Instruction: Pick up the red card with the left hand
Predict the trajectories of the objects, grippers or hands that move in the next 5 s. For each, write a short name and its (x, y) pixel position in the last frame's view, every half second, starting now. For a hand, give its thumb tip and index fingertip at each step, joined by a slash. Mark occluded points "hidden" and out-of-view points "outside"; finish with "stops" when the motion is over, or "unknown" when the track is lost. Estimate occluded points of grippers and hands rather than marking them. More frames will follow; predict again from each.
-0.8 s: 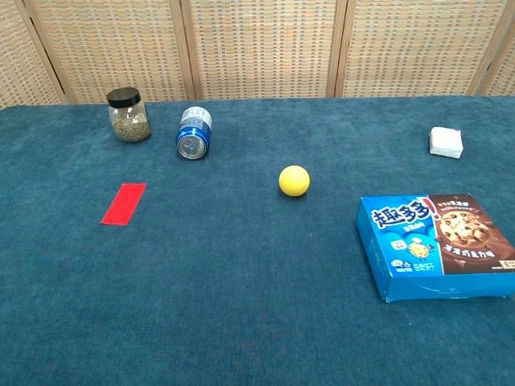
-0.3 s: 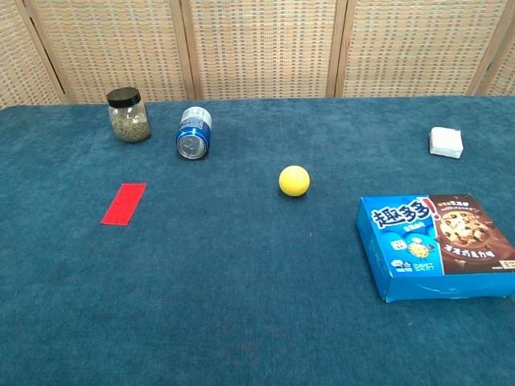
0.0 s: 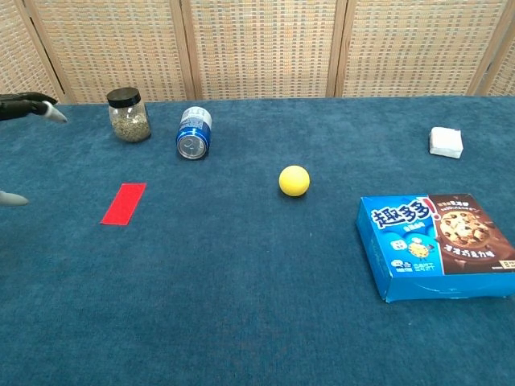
left robot hand: (27, 201)/(66, 121) (85, 207)/(104, 171) (99, 220)/(116, 187) (105, 224)/(121, 192) (114, 212)/(130, 182) (106, 189)/(123, 158) (97, 217)/(105, 201) (101, 225)/(109, 208) (105, 228)/(114, 212) (106, 226)/(113, 213) (108, 217)/(111, 210)

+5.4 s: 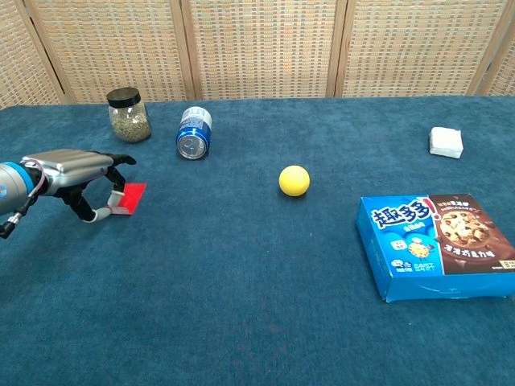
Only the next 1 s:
red card: (128, 199) (139, 130) (193, 110)
left robot hand: (110, 211)/(110, 207) (128, 116)/(129, 109) (166, 97)/(165, 90)

